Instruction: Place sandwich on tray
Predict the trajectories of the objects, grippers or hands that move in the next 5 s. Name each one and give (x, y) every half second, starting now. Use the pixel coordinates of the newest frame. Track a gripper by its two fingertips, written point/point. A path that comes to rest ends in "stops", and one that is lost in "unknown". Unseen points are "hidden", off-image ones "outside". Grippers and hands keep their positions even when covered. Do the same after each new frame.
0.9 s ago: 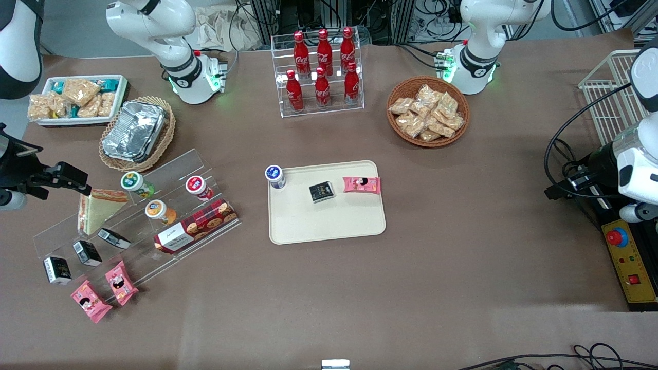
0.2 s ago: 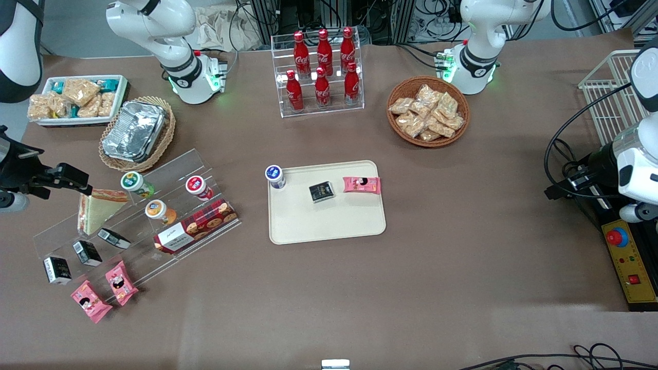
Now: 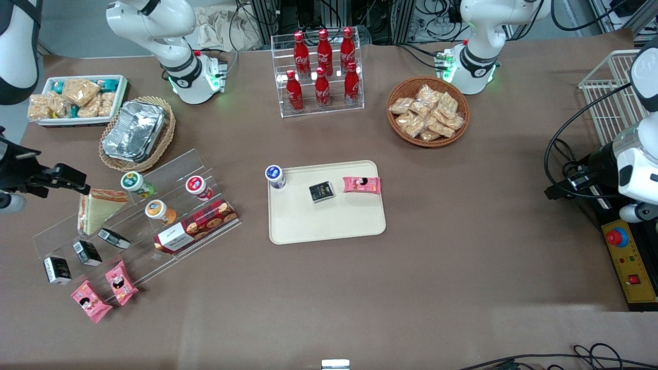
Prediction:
triangular sandwich: (100, 208) (100, 208) (100, 208) (100, 208) (100, 208) (100, 208) (100, 208) (100, 206) (97, 201) (92, 186) (123, 181)
gripper: (50, 193)/(88, 191) (43, 186)/(73, 199) (35, 177)/(54, 202) (44, 187)/(61, 212) (58, 189)/(72, 213) (72, 192)/(86, 215) (84, 194)/(97, 217) (92, 199)/(100, 214) (91, 200)/(96, 209) (81, 183)/(84, 188) (117, 181)/(121, 187)

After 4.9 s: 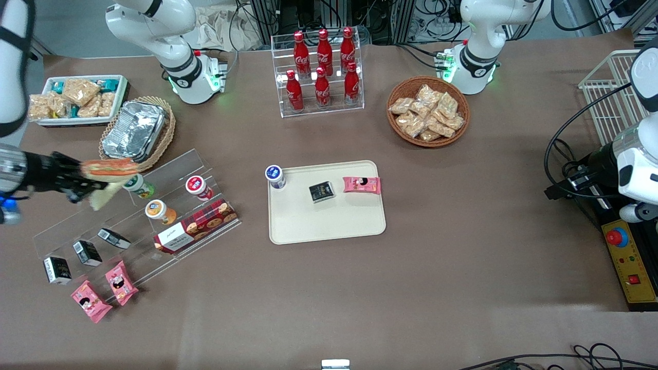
triangular sandwich: (108, 179) (203, 195) (272, 204) (319, 212) (317, 218) stops
gripper: (104, 180)/(107, 185) (201, 199)/(203, 205) (285, 213)/(287, 219) (323, 208)/(325, 214) (316, 217)/(317, 225) (312, 212)/(318, 237) (299, 199)/(315, 223) (235, 182)/(266, 197) (155, 178)/(193, 185) (81, 182)/(122, 184) (46, 195)/(89, 193)

